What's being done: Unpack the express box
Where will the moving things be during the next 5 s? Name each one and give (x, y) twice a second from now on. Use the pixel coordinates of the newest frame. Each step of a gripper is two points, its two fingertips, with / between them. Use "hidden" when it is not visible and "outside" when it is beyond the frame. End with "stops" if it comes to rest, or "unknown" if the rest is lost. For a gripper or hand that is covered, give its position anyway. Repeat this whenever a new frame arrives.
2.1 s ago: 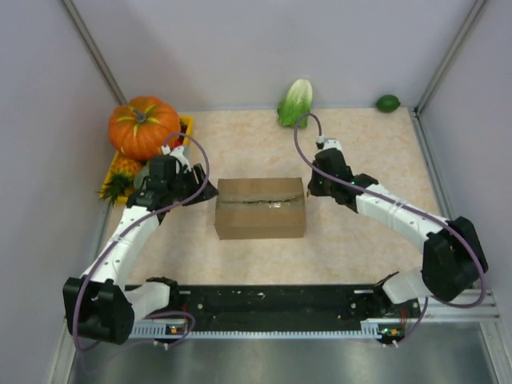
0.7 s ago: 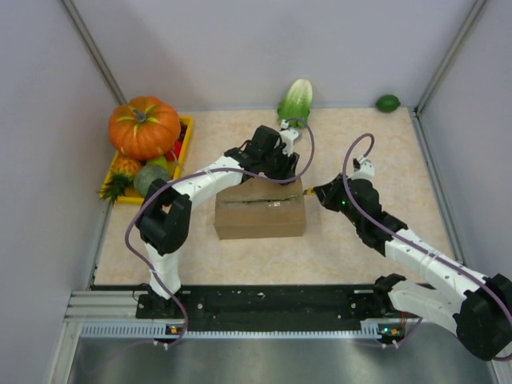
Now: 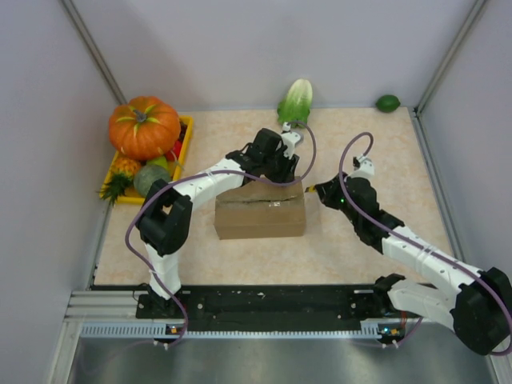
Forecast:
yellow utility knife: (318, 188) (316, 187) (316, 186) (316, 184) (315, 186) (314, 187) (315, 192) (315, 194) (318, 201) (319, 195) (316, 189)
robot's left gripper: (285, 175)/(292, 180) (285, 175)/(292, 180) (284, 174)/(293, 179) (285, 163)/(298, 170) (288, 169)/(298, 175) (290, 171)/(297, 175) (290, 173)/(296, 176) (290, 173)/(296, 176) stops
robot's right gripper: (319, 186)/(320, 186) (318, 183)/(320, 183) (318, 184)/(319, 184) (318, 182)/(319, 183) (316, 184)/(317, 184) (315, 184)/(316, 185) (316, 189)/(317, 189) (315, 194)/(316, 195) (318, 200)/(319, 201) (321, 195)/(323, 196) (319, 186)/(320, 187)

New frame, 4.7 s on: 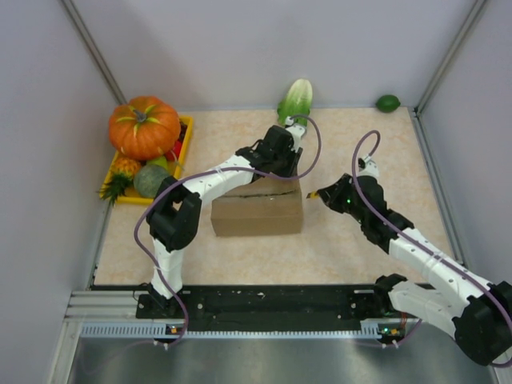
yellow utility knife: (319, 193) (314, 186) (311, 181) (311, 181) (312, 181) (311, 181) (310, 182) (310, 185) (310, 192) (312, 194) (315, 198)
robot's right gripper: (321, 191)/(322, 192) (317, 183)/(318, 183) (311, 179)/(312, 179) (315, 178)/(316, 179) (314, 178)/(315, 179) (314, 179)/(315, 180) (313, 179)/(314, 179) (312, 181)/(313, 182) (311, 191)/(312, 192) (312, 194)/(313, 194) (318, 197)/(319, 197)

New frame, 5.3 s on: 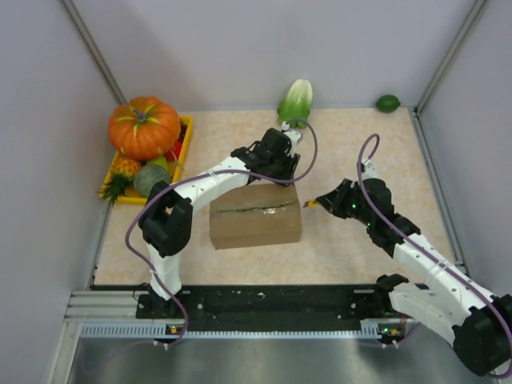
brown cardboard box: (255, 216) (255, 216) (255, 216) (255, 216) (253, 216) (253, 221) (254, 223) (254, 223) (255, 221) (266, 204) (269, 199)
yellow utility knife: (317, 201) (317, 197) (313, 198) (312, 201) (309, 200) (312, 211) (319, 209) (300, 179) (297, 187) (303, 189) (310, 193)
robot's left gripper: (282, 177)/(292, 181) (285, 184)/(292, 188) (290, 221)/(293, 224) (289, 223)/(292, 225) (287, 220)/(291, 223) (288, 217)/(291, 219) (285, 212)/(290, 214) (242, 239)/(242, 239) (232, 246)/(232, 246) (238, 206)/(238, 206) (230, 192)/(235, 190)
robot's right gripper: (319, 199)/(320, 199) (318, 194)/(320, 195) (314, 195)/(315, 196) (313, 198)/(314, 199) (309, 196)/(310, 196) (312, 211)/(313, 212) (320, 206)/(322, 206) (301, 174)/(302, 174) (294, 186)/(296, 186) (301, 189)/(302, 188) (316, 186)/(318, 186)

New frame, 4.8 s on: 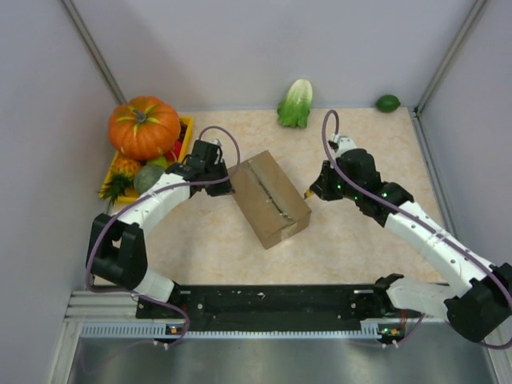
brown cardboard box: (269, 199) (268, 200) (262, 203) (260, 204) (260, 205) (260, 206) (260, 206) (259, 206) (258, 206) (258, 206) (259, 212)
yellow utility knife: (313, 190) (306, 199) (296, 208) (280, 215) (264, 224) (258, 229) (261, 230) (269, 228) (290, 179) (287, 158) (293, 170)
robot's left gripper: (232, 192)/(234, 191) (234, 188)/(243, 185) (239, 183)/(248, 180) (228, 190)/(238, 188) (228, 218)/(237, 216) (231, 218)/(236, 218) (230, 218)/(234, 218) (229, 218)/(233, 217) (218, 204)/(224, 203) (218, 243)/(218, 243) (226, 245)/(226, 245)
robot's right gripper: (313, 187)/(315, 187) (305, 196)/(307, 196) (290, 213)/(291, 213) (276, 211)/(278, 210) (254, 229)/(255, 227) (254, 229)/(255, 227) (259, 230)/(259, 229) (266, 227)/(267, 226) (293, 174)/(294, 173) (287, 150)/(288, 149) (287, 167)/(288, 166)

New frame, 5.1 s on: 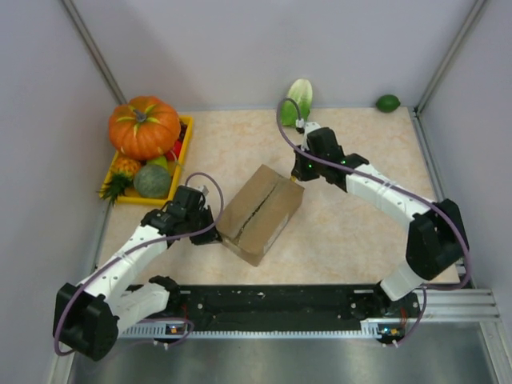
brown cardboard box: (260, 214) (250, 228) (250, 228) (250, 228) (250, 228) (255, 207) (255, 206) (255, 206) (263, 191) (264, 196) (264, 196)
yellow utility knife: (296, 174) (303, 209) (307, 210) (308, 214) (306, 219) (301, 229) (321, 197) (300, 180) (296, 194) (289, 209) (281, 204)
robot's left gripper: (221, 240)/(222, 240) (192, 221)/(194, 220) (228, 176)/(239, 175) (198, 192)/(211, 187) (206, 230)/(221, 225) (217, 176)/(231, 173) (191, 178)/(198, 176) (218, 221)/(223, 219) (225, 196)/(237, 192) (222, 184)/(234, 180) (223, 198)/(231, 196)
robot's right gripper: (293, 174)/(295, 173) (303, 204)/(304, 204) (306, 207)/(308, 207) (308, 211)/(309, 211) (304, 218)/(305, 218) (300, 225)/(301, 225) (323, 194)/(324, 194) (300, 176)/(301, 175) (295, 192)/(296, 192) (287, 208)/(288, 207) (274, 207)/(275, 206)

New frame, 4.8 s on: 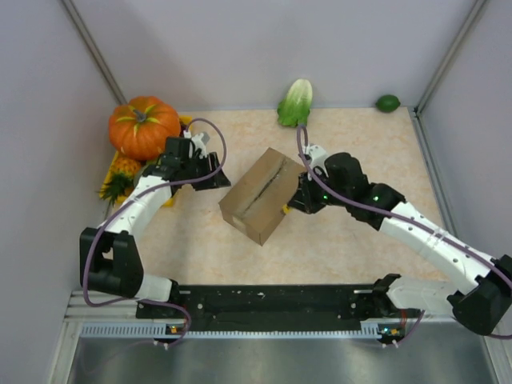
yellow utility knife: (291, 206) (261, 202) (245, 205) (243, 208) (242, 210) (242, 211) (242, 210) (242, 210) (242, 212) (247, 215) (252, 218)
robot's left gripper: (219, 186)/(230, 184) (222, 204)/(231, 203) (223, 204)/(230, 203) (225, 202)/(227, 202) stops
robot's right gripper: (289, 203)/(290, 202) (255, 202)/(256, 201) (241, 205)/(242, 203) (237, 209)/(238, 207) (236, 210)/(237, 209) (236, 212)/(237, 211) (236, 211)/(237, 209) (236, 210)/(237, 208) (237, 210)/(238, 208) (242, 213)/(242, 212) (248, 215)/(248, 213)

